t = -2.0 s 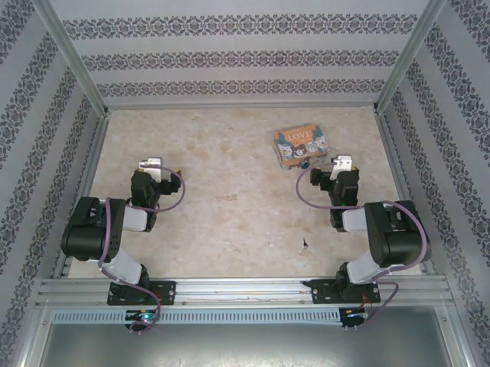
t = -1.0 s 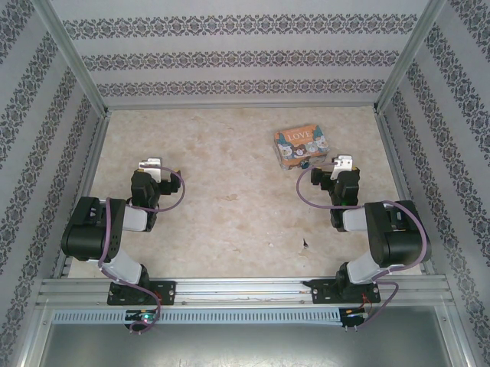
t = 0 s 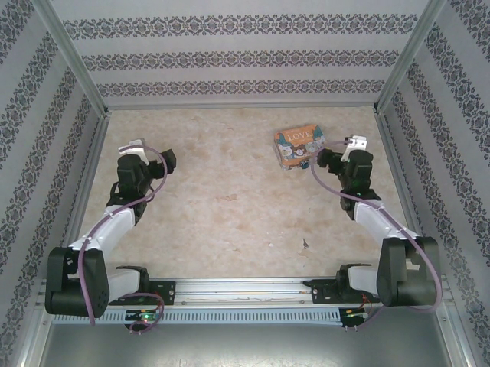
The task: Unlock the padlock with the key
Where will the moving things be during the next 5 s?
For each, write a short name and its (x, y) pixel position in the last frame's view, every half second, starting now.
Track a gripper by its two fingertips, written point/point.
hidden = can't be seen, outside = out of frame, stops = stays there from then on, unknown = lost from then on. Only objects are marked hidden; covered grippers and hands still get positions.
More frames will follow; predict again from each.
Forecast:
orange LOVE tin box: (301, 147) (301, 147) (301, 147) (301, 147) (299, 148) (291, 153) (267, 162) (243, 169) (239, 169) stops
small blue padlock: (305, 164) (305, 164) (305, 164) (305, 164) (302, 166) (290, 172) (263, 182) (235, 187) (231, 187) stops
robot's left gripper: (143, 158)/(168, 152) (189, 165)/(207, 156) (243, 156)/(261, 150) (267, 153)/(284, 147) (272, 152)/(289, 146) (268, 154)/(285, 148) (242, 160)/(261, 153) (219, 160)/(238, 152) (215, 160)/(234, 151) (198, 154)/(218, 146) (174, 168)/(197, 164)
robot's right gripper: (327, 148)/(354, 153) (325, 141)/(345, 152) (320, 130)/(336, 144) (314, 125)/(329, 138) (308, 130)/(321, 142) (303, 141)/(315, 151) (276, 157)/(289, 165) (250, 170)/(264, 176) (246, 171)/(261, 177) (259, 167)/(279, 171) (291, 203)/(311, 212)

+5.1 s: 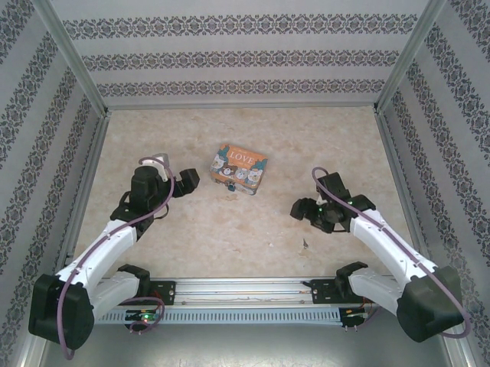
small black-headed key: (305, 244) (305, 244) (305, 244) hidden hidden hidden (259, 176) (242, 170) (239, 170) stops
robot's left gripper: (172, 177)/(195, 172) (173, 184)/(195, 178) (172, 184)/(194, 179) (171, 183)/(193, 178) (171, 184)/(193, 179) (178, 171)/(199, 167) (201, 160)/(211, 155) (229, 161)/(238, 161) (238, 165)/(245, 166) (240, 164)/(240, 164) (236, 160)/(236, 160)
robot's right gripper: (295, 214)/(313, 223) (303, 239)/(314, 246) (303, 242)/(309, 246) (304, 247)/(308, 250) (306, 248)/(306, 248) (291, 211)/(291, 211) (255, 182)/(255, 182) (240, 174)/(240, 174) (238, 175)/(238, 175) (238, 176)/(238, 176) (247, 170)/(252, 167)

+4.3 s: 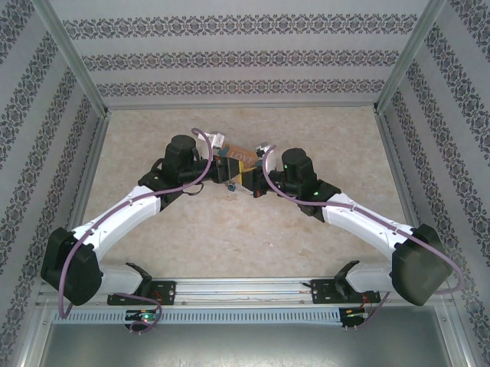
small black-headed key: (239, 170) (238, 168) (238, 166) (237, 164) (237, 163) (240, 164) (245, 163) stops
robot's left gripper: (239, 165)/(243, 165) (237, 162)/(237, 162) (238, 159)/(238, 159) (239, 158)/(239, 158) (239, 157)/(239, 157) (222, 152)/(229, 153) (195, 169)/(211, 169) (208, 186)/(224, 186) (218, 188)/(231, 188) (222, 187)/(234, 187) (227, 187)/(238, 188)
robot's right gripper: (238, 176)/(238, 176) (242, 174)/(246, 172) (240, 171)/(244, 169) (237, 169)/(239, 167) (236, 166)/(236, 166) (242, 167)/(242, 167) (249, 167)/(249, 167) (246, 166)/(246, 166) (246, 170)/(246, 170) stops

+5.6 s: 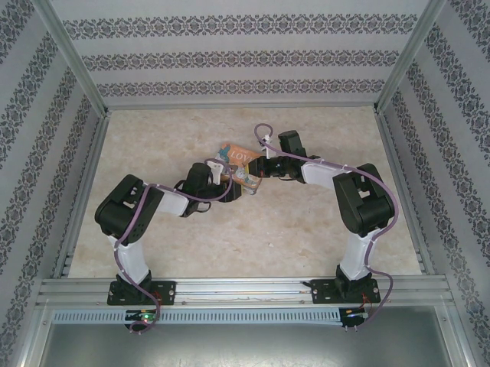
small black-headed key: (247, 164) (248, 166) (249, 167) (250, 182) (251, 195) (248, 194) (247, 190) (246, 187) (245, 183) (242, 179) (241, 179)
robot's left gripper: (233, 188)/(242, 189) (233, 187)/(240, 187) (234, 187)/(239, 187) (237, 186)/(241, 185) (239, 186)/(242, 185) (239, 186)/(242, 184) (240, 185)/(243, 184) (239, 186)/(243, 184) (239, 183)/(242, 182) (237, 181)/(240, 179) (235, 181)/(240, 178)
robot's right gripper: (246, 170)/(246, 170) (246, 170)/(246, 170) (249, 171)/(249, 171) (253, 184)/(253, 184) (253, 202)/(253, 202) (252, 198)/(252, 198) (250, 194)/(250, 194) (249, 193)/(249, 193) (247, 188)/(247, 188) (244, 184)/(244, 184) (241, 184)/(241, 184)

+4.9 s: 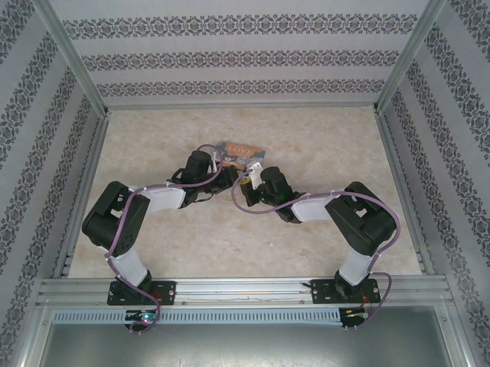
small black-headed key: (241, 177) (239, 186) (237, 191) (236, 191) (236, 191) (236, 191) (237, 190) (238, 190) (241, 189) (243, 188) (247, 190)
robot's left gripper: (235, 180)/(240, 178) (232, 188)/(238, 184) (217, 185)/(224, 181) (213, 185)/(220, 179) (221, 188)/(226, 182) (228, 186)/(231, 180) (232, 186)/(235, 181) (234, 184)/(235, 182) (233, 184)/(234, 183) stops
robot's right gripper: (242, 184)/(242, 184) (241, 191)/(241, 191) (238, 194)/(238, 194) (237, 195)/(237, 195) (237, 193)/(237, 193) (238, 192)/(238, 192) (238, 192)/(238, 192) (238, 192)/(238, 192) (239, 190)/(241, 191) (250, 181)/(256, 180) (252, 191)/(258, 181)

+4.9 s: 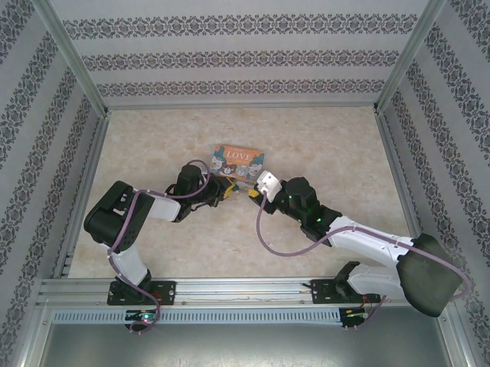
robot's right gripper: (251, 188)/(258, 179) (245, 201)/(248, 190) (243, 201)/(244, 193) (243, 202)/(244, 195) (242, 197)/(243, 193) (242, 196)/(243, 191) (242, 197)/(243, 190) (243, 198)/(244, 191) (242, 196)/(243, 192) (242, 191)/(242, 191) (241, 192)/(241, 192)

